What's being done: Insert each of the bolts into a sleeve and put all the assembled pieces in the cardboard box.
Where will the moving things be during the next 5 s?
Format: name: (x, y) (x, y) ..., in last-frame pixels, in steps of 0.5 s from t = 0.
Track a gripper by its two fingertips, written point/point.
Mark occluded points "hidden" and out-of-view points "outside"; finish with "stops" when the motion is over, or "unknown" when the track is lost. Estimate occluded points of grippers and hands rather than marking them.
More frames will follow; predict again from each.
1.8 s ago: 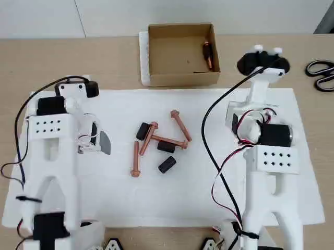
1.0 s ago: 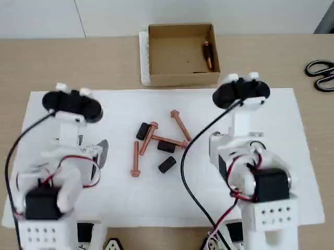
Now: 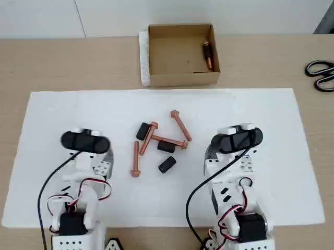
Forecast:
black sleeve: (200, 75) (200, 75) (200, 75) (200, 75) (200, 75) (193, 86) (181, 104) (169, 121) (167, 125) stops
left gripper: (109, 144)/(86, 141) (101, 147)/(78, 145) stops
right gripper: (212, 141)/(239, 136) (206, 150)/(233, 145) (205, 152)/(232, 146) (205, 152)/(232, 146) (205, 152)/(232, 146) (205, 152)/(232, 147) (205, 152)/(232, 147) (205, 152)/(232, 147) (205, 152)/(232, 147) (204, 152)/(231, 147) (195, 155)/(221, 149)

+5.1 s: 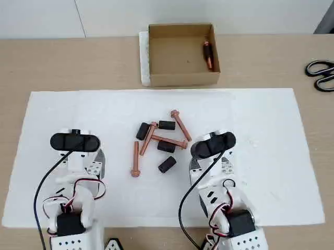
left gripper: (100, 147)/(76, 146) (100, 147)/(76, 146) (102, 148)/(79, 146) (77, 149)/(54, 149) (66, 145)/(42, 147) (93, 140)/(69, 141) (130, 140)/(109, 135) (152, 138)/(133, 133) (159, 140)/(142, 135) (163, 137)/(145, 132) (160, 135)/(144, 130)
right gripper: (193, 156)/(219, 149) (193, 156)/(219, 149) (193, 156)/(218, 149) (215, 143)/(244, 137) (218, 141)/(244, 138) (213, 136)/(237, 134) (211, 134)/(235, 132) (211, 134)/(235, 132) (211, 134)/(235, 132) (209, 135)/(233, 132) (208, 135)/(232, 132)

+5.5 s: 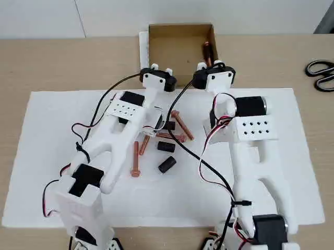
copper bolt: (147, 138) (142, 137) (142, 137) (143, 127) (114, 122) (107, 133) (110, 140) (109, 135) (104, 123) (98, 111) (87, 124)
copper bolt: (169, 136) (156, 135) (166, 154) stops
left gripper: (157, 134)/(141, 130) (150, 134)/(140, 130) (148, 133)/(140, 130) (150, 123)/(142, 119) (120, 116)/(112, 114) (113, 127)/(104, 126) (116, 134)/(108, 132) (115, 130)/(107, 127) (110, 117)/(101, 115) (104, 105)/(95, 104) (92, 118)/(83, 116)
right gripper: (207, 135)/(231, 132) (207, 135)/(231, 132) (207, 135)/(231, 132) (207, 135)/(231, 132) (207, 135)/(231, 132) (205, 135)/(229, 131) (204, 135)/(228, 131) (202, 134)/(226, 131) (197, 133)/(220, 129) (192, 132)/(214, 128) (163, 130)/(186, 124)

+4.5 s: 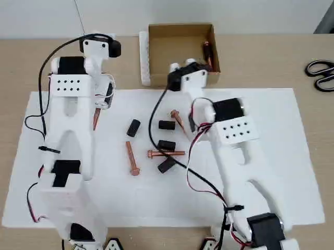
copper bolt: (98, 111) (87, 124) (82, 136) (84, 143) (83, 148) (78, 149) (73, 149) (54, 152) (26, 154) (16, 155) (10, 158)
left gripper: (104, 105)/(95, 104) (92, 118)/(83, 116) (88, 130)/(78, 129) (89, 137)/(80, 136) (88, 142)/(78, 141) (83, 142)/(74, 142) (78, 142)/(69, 143) (58, 144)/(49, 146) (28, 145)/(19, 148) (18, 146)/(9, 149) (11, 150)/(3, 154)
right gripper: (192, 132)/(214, 128) (163, 130)/(186, 124) (149, 130)/(172, 126) (148, 134)/(171, 128) (148, 140)/(168, 131) (148, 148)/(162, 134) (147, 156)/(157, 137) (147, 160)/(153, 139) (147, 160)/(154, 139) (145, 163)/(153, 142) (141, 166)/(151, 146)

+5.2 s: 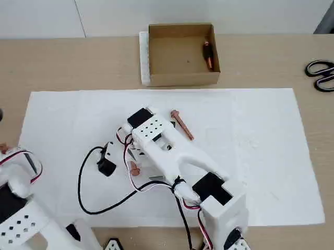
copper bolt: (10, 158) (10, 158) (10, 158) (11, 157) (16, 153) stops
left gripper: (11, 151)/(3, 154) (11, 151)/(3, 154) (11, 151)/(3, 154) (12, 149)/(3, 153) (18, 145)/(9, 148) stops
right gripper: (141, 166)/(150, 146) (147, 160)/(156, 142) (153, 152)/(163, 134) (157, 142)/(171, 130) (159, 134)/(181, 135) (156, 142)/(177, 150) (152, 150)/(173, 162) (154, 152)/(172, 164) (157, 155)/(173, 164) (161, 156)/(175, 162) (164, 154)/(176, 157)

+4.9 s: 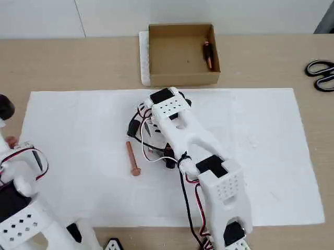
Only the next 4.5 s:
copper bolt: (16, 153) (16, 153) (24, 149) (38, 143) (52, 137) (64, 132) (66, 132) (79, 121) (98, 109) (109, 109)
black sleeve: (170, 159) (171, 142) (174, 124) (187, 100) (199, 77) (205, 104) (201, 116) (193, 122) (187, 123) (186, 123)
left gripper: (19, 145)/(9, 148) (19, 145)/(9, 148) (27, 142)/(17, 144) (42, 137)/(32, 138) (56, 132)/(47, 133) (69, 128)/(59, 128) (71, 128)/(61, 127) (85, 115)/(76, 113) (105, 101)/(95, 98) (117, 100)/(107, 97)
right gripper: (164, 158)/(176, 160) (165, 141)/(177, 143) (168, 123)/(181, 124) (179, 100)/(193, 98) (190, 78)/(206, 72) (195, 102)/(211, 97) (193, 112)/(207, 108) (184, 119)/(198, 114) (178, 121)/(192, 115) (177, 121)/(190, 115)

